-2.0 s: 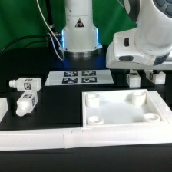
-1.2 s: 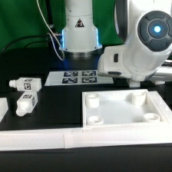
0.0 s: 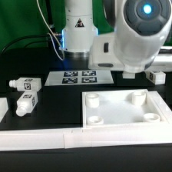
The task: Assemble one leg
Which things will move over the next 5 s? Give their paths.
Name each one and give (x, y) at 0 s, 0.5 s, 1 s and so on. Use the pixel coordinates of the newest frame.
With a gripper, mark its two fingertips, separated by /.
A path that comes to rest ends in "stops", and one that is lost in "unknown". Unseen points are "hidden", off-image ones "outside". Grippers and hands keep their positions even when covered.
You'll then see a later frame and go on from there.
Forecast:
white table leg with marker tags: (128, 70) (128, 61) (130, 55) (138, 61) (144, 80) (149, 85) (154, 92) (155, 95) (154, 100) (155, 102) (155, 102)
gripper: (122, 68)/(134, 69) (122, 61)/(134, 61) (122, 56)/(136, 55) (133, 56)/(149, 54) (136, 72)/(153, 71) (142, 75)/(158, 73) (146, 83)/(161, 81) (147, 86)/(162, 85) (146, 91)/(161, 90) (142, 92)/(166, 90) (140, 95)/outside

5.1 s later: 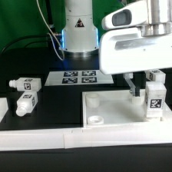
white table leg with marker tags: (155, 102) (155, 102) (152, 101) (151, 100) (152, 100) (155, 101) (155, 101) (157, 101) (154, 101) (153, 102) (153, 102)
gripper: (140, 95)/outside (135, 97)/(169, 94) (143, 95)/(159, 95) (148, 94)/(161, 97) (151, 94)/(160, 98) (145, 93)/outside (144, 97)/outside (150, 98)/(170, 96) (147, 98)/(163, 100) (148, 97)/(158, 101) (140, 96)/(170, 99)

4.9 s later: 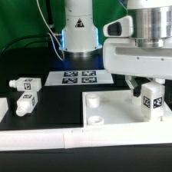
white table leg with marker tags: (153, 102) (153, 102) (156, 101) (157, 101) (156, 101) (153, 102) stops
gripper: (141, 96)/(168, 101) (136, 98)/(170, 97) (148, 97)/(169, 94) (150, 96)/(166, 97) (153, 95)/(165, 99) (153, 94)/(165, 100) (140, 94)/outside (136, 99)/(169, 96) (145, 98)/(160, 98) (151, 95)/(163, 99) (154, 96)/(159, 101)

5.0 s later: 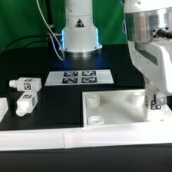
gripper: (154, 96)/(159, 101) (143, 94)/outside (136, 98)/(170, 98) (145, 98)/(160, 98) (149, 95)/(160, 99) (156, 95)/(161, 101) (147, 94)/(169, 104) (140, 96)/outside (146, 100)/(166, 101) (148, 98)/(161, 102) (152, 98)/(156, 103)

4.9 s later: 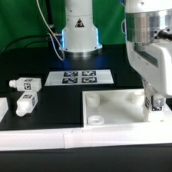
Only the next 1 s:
gripper: (151, 98)/(157, 103) (153, 97)/(153, 103) (153, 93)/(154, 105)

